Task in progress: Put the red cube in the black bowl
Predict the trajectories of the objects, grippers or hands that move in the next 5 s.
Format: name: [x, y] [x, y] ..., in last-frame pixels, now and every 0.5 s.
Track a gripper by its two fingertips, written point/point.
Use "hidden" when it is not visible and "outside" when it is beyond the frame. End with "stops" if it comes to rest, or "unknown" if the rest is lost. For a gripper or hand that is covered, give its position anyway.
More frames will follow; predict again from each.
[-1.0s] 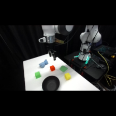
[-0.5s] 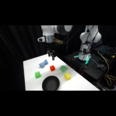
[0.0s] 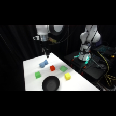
red cube: [53, 68] [53, 68] [53, 68] [53, 68] [53, 68] [52, 68] [52, 70] [52, 71] [52, 73] [50, 78] [52, 81]
gripper: [46, 55]/[48, 58] [47, 58]/[50, 61] [48, 61]/[51, 65] [50, 64]/[52, 68] [52, 66]/[54, 69] [53, 68]/[54, 70] [52, 66]/[53, 68] [53, 63]/[54, 66] [54, 69]/[56, 73] [51, 76]/[52, 81] [48, 76]/[50, 84]

